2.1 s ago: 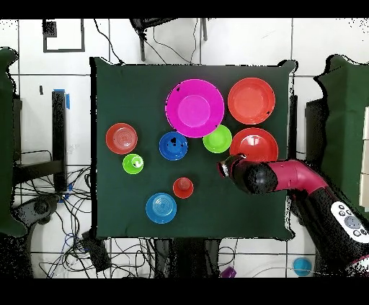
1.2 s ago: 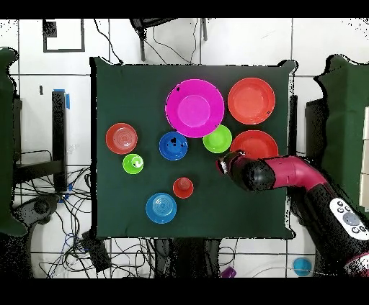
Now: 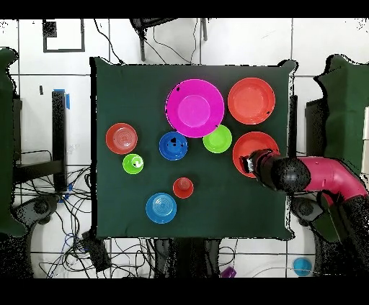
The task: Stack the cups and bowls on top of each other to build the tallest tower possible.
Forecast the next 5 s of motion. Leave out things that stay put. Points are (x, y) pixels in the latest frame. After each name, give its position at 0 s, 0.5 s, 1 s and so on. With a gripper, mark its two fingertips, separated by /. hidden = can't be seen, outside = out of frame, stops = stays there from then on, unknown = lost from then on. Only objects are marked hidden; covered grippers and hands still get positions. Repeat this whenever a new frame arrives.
gripper: (245, 157)/(255, 154) (241, 157)/(252, 153) (235, 160)/(246, 156) (234, 161)/(245, 157) (229, 161)/(239, 156) (219, 159)/(228, 154) (218, 159)/(227, 154) (219, 160)/(228, 155) (226, 157)/(235, 152) (234, 156)/(244, 152) (235, 155)/(245, 151)

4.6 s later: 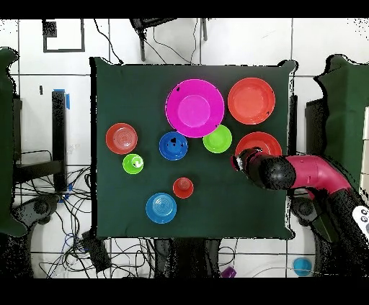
large red bowl: (258, 155) (258, 155) (258, 155) (257, 153) (255, 150) (255, 147) (256, 146) (259, 143) (262, 137) stops
gripper: (234, 155)/(244, 151) (235, 155)/(245, 151) (231, 153)/(241, 150) (226, 154)/(235, 150) (225, 154)/(234, 150) (232, 150)/(232, 150) (232, 149)/(233, 149) (236, 147)/(236, 147) (248, 143)/(248, 143) (248, 138)/(248, 138) (250, 141)/(250, 141)

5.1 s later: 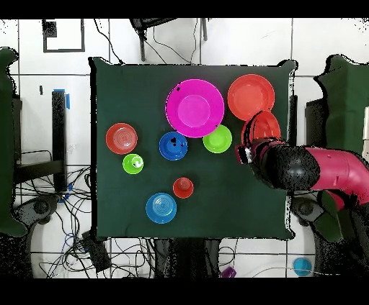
large red bowl: (261, 136) (261, 141) (254, 137) (240, 144) (222, 154) (219, 154) (210, 143) (201, 118) (197, 99) (199, 87) (204, 80)
gripper: (250, 143)/(250, 143) (249, 148)/(249, 148) (240, 144)/(240, 144) (224, 151)/(224, 151) (205, 161)/(205, 161) (199, 163)/(199, 163) (192, 154)/(192, 154) (179, 129)/(179, 129) (178, 105)/(178, 105) (183, 93)/(183, 93) (189, 81)/(189, 81)

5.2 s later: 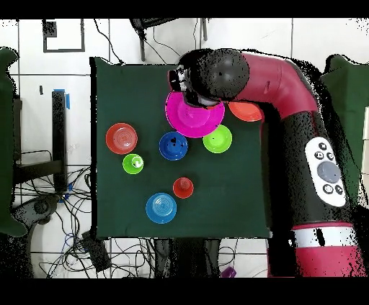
large red bowl: (205, 79) (206, 75) (206, 74) (202, 72) (201, 70) (203, 73) (206, 74) (207, 77) stops
gripper: (189, 78)/(189, 78) (190, 73)/(190, 73) (190, 73)/(190, 73) (184, 71)/(184, 71) (181, 72)/(181, 72) (184, 75)/(184, 75) (184, 77)/(184, 77) (185, 82)/(185, 82) (188, 83)/(188, 83) stops

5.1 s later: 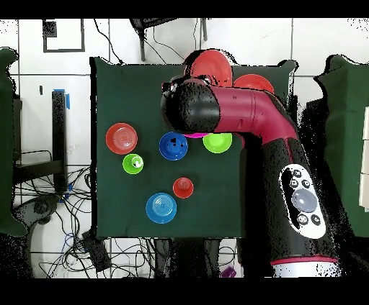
large red bowl: (209, 77) (211, 74) (212, 71) (210, 67) (208, 66) (206, 73) (207, 86) (212, 97) (211, 98) (208, 103) (206, 107)
gripper: (188, 81)/(188, 81) (189, 77)/(189, 77) (190, 73)/(190, 73) (187, 68)/(187, 68) (187, 68)/(187, 68) (184, 75)/(184, 75) (188, 92)/(188, 92) (191, 102)/(191, 102) (190, 103)/(190, 103) (188, 109)/(188, 109) (186, 114)/(186, 114)

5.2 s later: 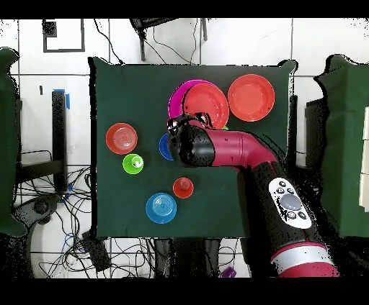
large red bowl: (206, 108) (200, 109) (195, 109) stops
gripper: (186, 115)/(187, 115) (184, 117)/(196, 115) (186, 118)/(198, 115) (192, 111)/(206, 108) (200, 95)/(215, 93) (211, 69)/(226, 67) (216, 60)/(231, 59) (222, 61)/(237, 60) (224, 58)/(238, 57) (223, 55)/(236, 53) (226, 53)/(238, 49)

